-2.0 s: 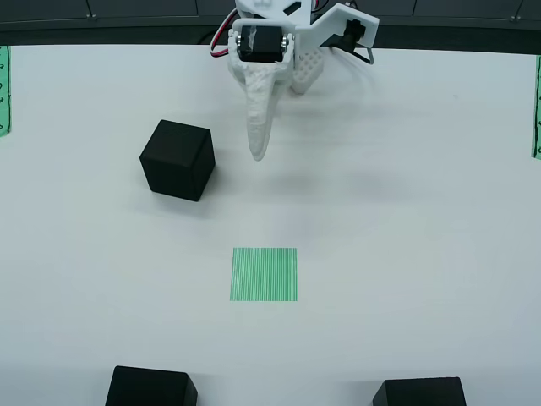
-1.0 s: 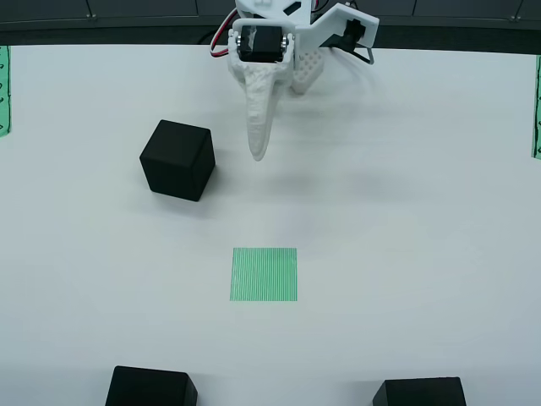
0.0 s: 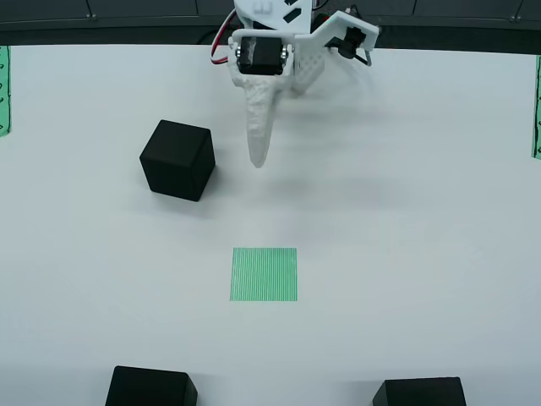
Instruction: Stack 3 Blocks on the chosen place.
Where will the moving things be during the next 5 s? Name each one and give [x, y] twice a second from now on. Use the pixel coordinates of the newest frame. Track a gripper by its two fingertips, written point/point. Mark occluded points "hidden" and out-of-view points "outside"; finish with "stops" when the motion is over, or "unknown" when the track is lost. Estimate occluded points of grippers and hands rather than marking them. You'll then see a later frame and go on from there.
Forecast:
white robot gripper: [258, 167]/[260, 161] [211, 173]/[216, 171] [160, 227]/[170, 221] [147, 235]/[158, 228] [119, 244]/[136, 232] [102, 276]/[133, 250] [92, 335]/[138, 286] [96, 374]/[142, 319] [108, 394]/[146, 344] [116, 404]/[149, 362] [118, 404]/[150, 368]

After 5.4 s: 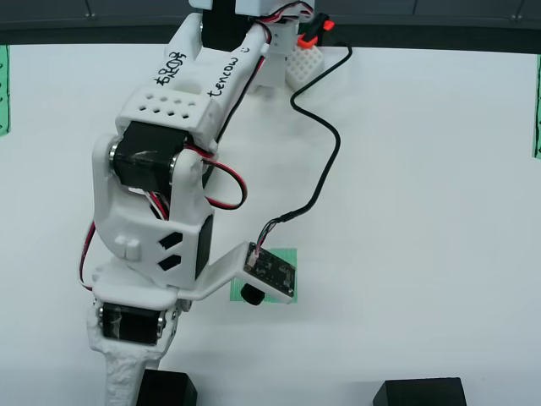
black cube: [151, 396] [151, 396] [150, 398] [151, 397] [150, 387] [147, 367] [144, 347] [137, 315] [138, 291] [147, 276] [171, 261]
white robot gripper: [119, 404]/[151, 372] [123, 404]/[153, 376] [135, 404]/[161, 379] [141, 404]/[163, 377] [146, 402]/[164, 367] [145, 391]/[161, 350] [144, 381]/[158, 332] [138, 352]/[153, 305] [137, 325]/[153, 280] [147, 304]/[161, 261] [174, 288]/[184, 245]

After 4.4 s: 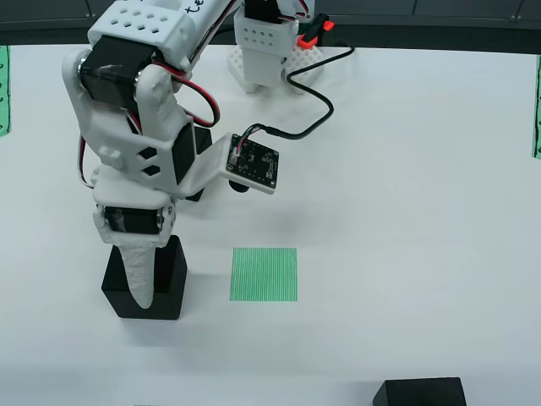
black cube: [145, 278] [157, 266] [226, 242] [250, 240] [252, 249] [252, 254] [253, 256] stops
white robot gripper: [145, 307]/[159, 264] [159, 293]/[171, 250] [235, 267]/[238, 225] [261, 267]/[261, 224] [263, 276]/[263, 233] [263, 282]/[263, 236] [263, 287]/[263, 236] [263, 285]/[263, 230] [299, 243]/[290, 191] [380, 234]/[351, 185] [396, 304]/[368, 242]

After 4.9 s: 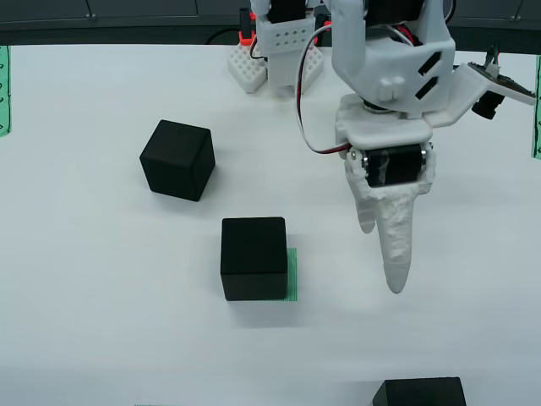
white robot gripper: [396, 293]/[367, 233] [395, 351]/[375, 278] [393, 396]/[380, 314] [373, 404]/[369, 338] [379, 404]/[374, 346] [400, 404]/[391, 353] [401, 404]/[393, 359] [399, 404]/[392, 362] [393, 404]/[382, 345] [381, 398]/[367, 324] [366, 374]/[347, 302]

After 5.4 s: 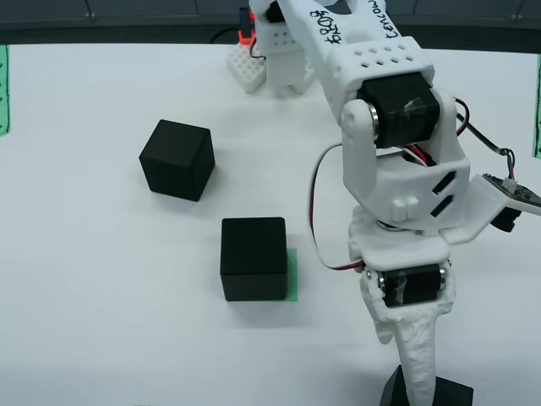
black cube: [425, 400] [425, 400] [425, 400] [319, 385] [257, 381] [257, 381] [252, 378] [251, 378] [252, 379] stops
white robot gripper: [422, 404]/[385, 343] [473, 404]/[422, 354] [478, 404]/[424, 354] [374, 404]/[354, 349] [301, 404]/[297, 338] [259, 404]/[258, 335] [250, 404]/[246, 336] [245, 404]/[240, 332] [242, 402]/[236, 328] [241, 401]/[233, 330] [242, 404]/[234, 341]

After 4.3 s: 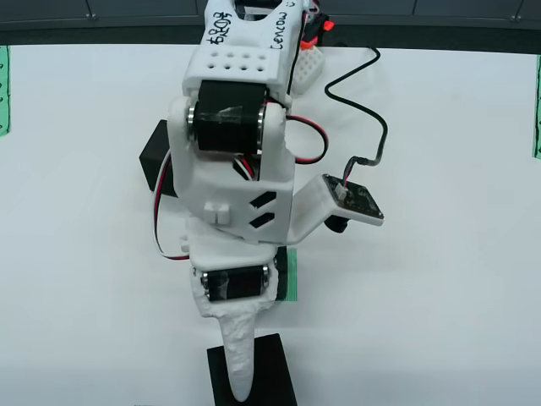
black cube: [252, 379] [252, 381] [252, 384] [253, 379] [252, 377] [254, 373] [254, 368] [254, 365] [254, 366] [251, 369] [245, 344]
white robot gripper: [241, 400]/[233, 326] [242, 403]/[234, 336] [242, 404]/[234, 347] [248, 404]/[238, 347] [252, 404]/[240, 348] [256, 402]/[244, 340] [254, 396]/[243, 328] [255, 393]/[243, 322] [265, 402]/[251, 340] [264, 402]/[250, 346] [256, 373]/[244, 318]

